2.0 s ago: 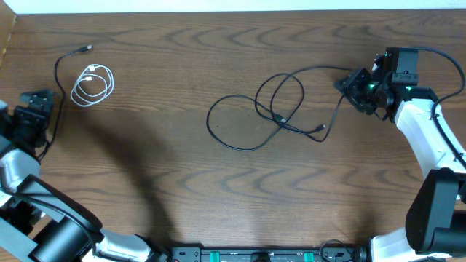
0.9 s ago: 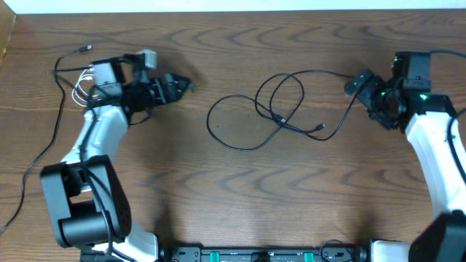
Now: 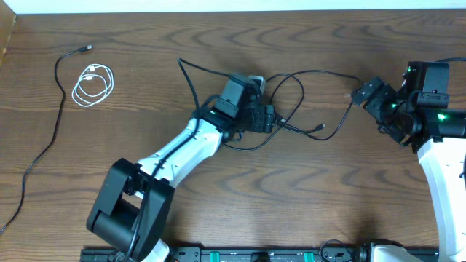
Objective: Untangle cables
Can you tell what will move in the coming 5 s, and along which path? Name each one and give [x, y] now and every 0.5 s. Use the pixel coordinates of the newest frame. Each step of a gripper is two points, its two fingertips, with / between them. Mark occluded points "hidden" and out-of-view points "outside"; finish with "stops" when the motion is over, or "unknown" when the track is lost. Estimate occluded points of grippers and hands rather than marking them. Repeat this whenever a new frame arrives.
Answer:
looped black cable: [282, 111] [282, 111] [282, 111] [282, 111] [282, 111] [282, 111] [281, 111] [278, 112] [275, 113] [224, 109] [160, 104]
robot's left gripper: [253, 111]/[277, 116] [246, 117]/[276, 108] [257, 129]/[285, 119] [259, 114]/[292, 113] [267, 118]/[299, 123] [266, 120]/[297, 126] [268, 119]/[291, 123] [277, 122]/[278, 122] [267, 121]/[268, 121] [215, 64]/[216, 63] [114, 56]/[115, 56]
robot's right gripper: [355, 92]/[382, 118] [355, 95]/[382, 121] [352, 97]/[380, 121] [353, 96]/[381, 120] [352, 96]/[381, 120] [351, 96]/[379, 120] [351, 97]/[379, 121] stops

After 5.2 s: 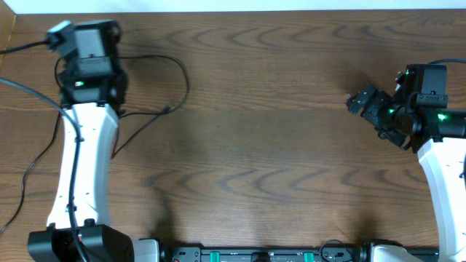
looped black cable: [135, 102] [74, 127] [64, 148] [61, 148] [59, 150] stops
robot's left gripper: [70, 69]/[71, 68] outside outside [17, 126]/[39, 93] [104, 87]/[141, 79] [147, 85]/[183, 89] [146, 85]/[183, 89] [146, 85]/[183, 89] [146, 85]/[183, 89] [139, 82]/[178, 85] [138, 84]/[178, 88]
robot's right gripper: [350, 101]/[379, 124] [350, 101]/[379, 124] [350, 101]/[379, 124] [350, 101]/[379, 124] [349, 103]/[380, 122] [347, 105]/[383, 115] stops

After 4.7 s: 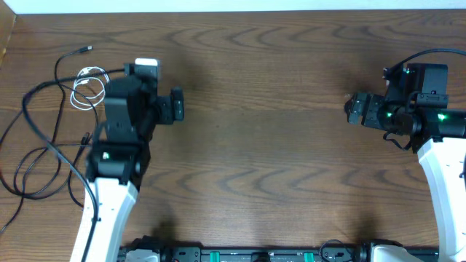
robot's left gripper: [140, 83]/[179, 86] [134, 99]/[176, 103] [132, 123]/[174, 127] [132, 135]/[173, 138] [134, 146]/[172, 148] stops
robot's right gripper: [347, 105]/[383, 114] [347, 105]/[383, 114] [347, 105]/[383, 114] [347, 105]/[383, 114] [347, 105]/[383, 114] [347, 106]/[383, 114] [347, 106]/[383, 114] [347, 106]/[383, 114] [351, 103]/[388, 112] [355, 100]/[391, 107] [349, 134]/[382, 137]

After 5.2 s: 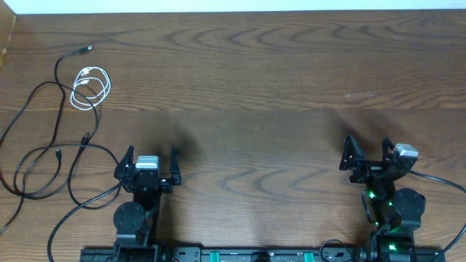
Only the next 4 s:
robot's right gripper: [348, 137]/[382, 140] [347, 147]/[387, 146] [356, 145]/[398, 146] [360, 144]/[401, 148] stops

